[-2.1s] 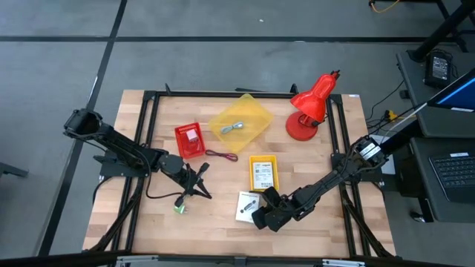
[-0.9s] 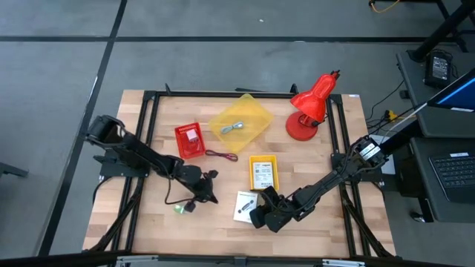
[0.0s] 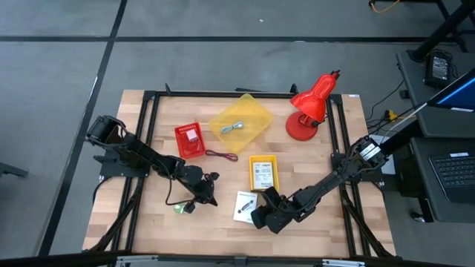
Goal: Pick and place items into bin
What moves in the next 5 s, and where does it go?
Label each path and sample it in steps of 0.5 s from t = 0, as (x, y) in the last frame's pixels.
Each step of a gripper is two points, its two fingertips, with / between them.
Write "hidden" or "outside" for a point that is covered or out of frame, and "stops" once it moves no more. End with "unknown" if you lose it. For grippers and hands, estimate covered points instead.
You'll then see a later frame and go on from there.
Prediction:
robot's right gripper: (255, 213)/(259, 210) (254, 213)/(259, 211) (254, 213)/(259, 211) (256, 214)/(261, 211) (268, 212)/(273, 209) (276, 204)/(281, 201) (274, 197)/(277, 195) (274, 197)/(277, 195) (273, 200)/(276, 198) (269, 202)/(271, 200) (262, 204)/(265, 203)

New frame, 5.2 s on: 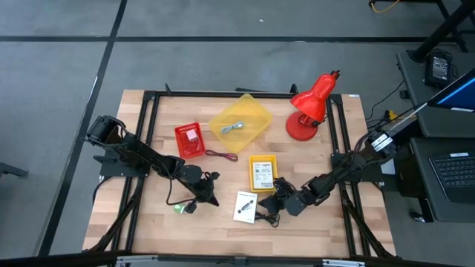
robot's right gripper: (259, 204)/(262, 202) (258, 203)/(261, 201) (258, 204)/(261, 203) (256, 206)/(259, 204) (253, 207)/(256, 206) (254, 206)/(257, 205) (253, 204)/(257, 203) (252, 203)/(256, 202) stops

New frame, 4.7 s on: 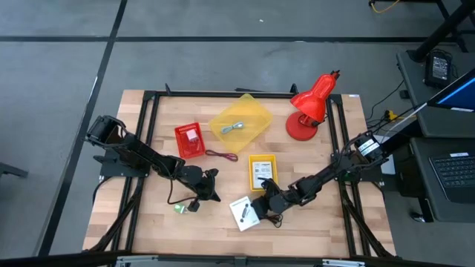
robot's left gripper: (220, 201)/(220, 201) (220, 201)/(220, 201) (217, 210)/(217, 210) (228, 217)/(227, 218) (228, 218)/(228, 218) (229, 217)/(229, 217) (231, 213)/(231, 213) stops
robot's right gripper: (253, 204)/(253, 204) (253, 206)/(253, 206) (253, 205)/(253, 205) (253, 204)/(253, 204) (253, 204)/(253, 204) (250, 207)/(253, 204) (249, 210)/(253, 206) (249, 209)/(252, 206) (251, 208)/(255, 205) (249, 209)/(253, 206) (245, 211)/(248, 207)

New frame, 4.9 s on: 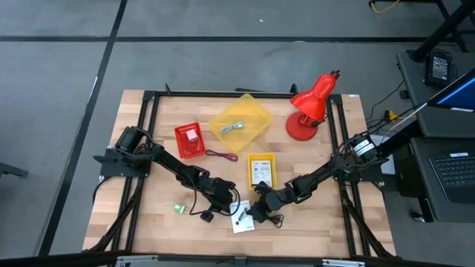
white product box: (242, 217) (242, 213) (239, 220) (217, 220) (217, 220) (217, 220) (217, 220) (218, 219) (218, 218) (217, 218) (221, 210)
robot's left gripper: (232, 210)/(232, 210) (232, 211)/(232, 211) (232, 212)/(232, 212) (243, 200)/(243, 200) (229, 211)/(229, 211) (216, 219)/(216, 219) (214, 228)/(213, 228) (217, 231)/(217, 231) (218, 231)/(218, 231) (215, 228)/(215, 228) (214, 224)/(214, 224)
robot's right gripper: (245, 211)/(249, 208) (242, 209)/(245, 205) (244, 216)/(246, 212) (237, 219)/(238, 215) (238, 219)/(238, 213) (232, 218)/(232, 218) (227, 202)/(227, 202) (229, 200)/(229, 200) (229, 200)/(229, 200) (229, 197)/(229, 197) (227, 190)/(227, 190)

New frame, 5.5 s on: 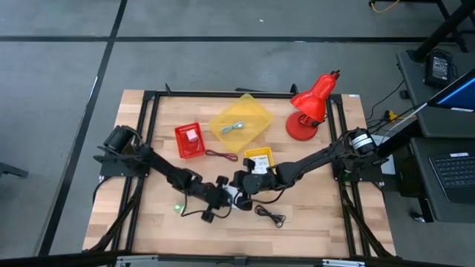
robot's left gripper: (228, 205)/(228, 205) (228, 202)/(228, 202) (216, 203)/(216, 203) (213, 207)/(213, 207) (211, 202)/(211, 202) (211, 202)/(211, 202) (212, 201)/(212, 201) (213, 196)/(213, 197) (215, 195)/(213, 200) (212, 196)/(210, 201) (217, 198)/(214, 203)

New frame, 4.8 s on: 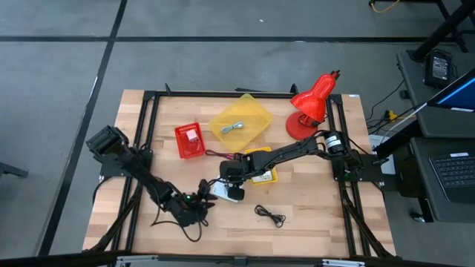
robot's left gripper: (217, 199)/(215, 204) (216, 196)/(214, 201) (216, 194)/(213, 199) (217, 189)/(214, 194) (220, 187)/(218, 192) (220, 182)/(218, 186) (225, 182)/(223, 186) (226, 175)/(224, 179) (220, 189)/(219, 194) (219, 195)/(217, 200) (219, 196)/(217, 201)

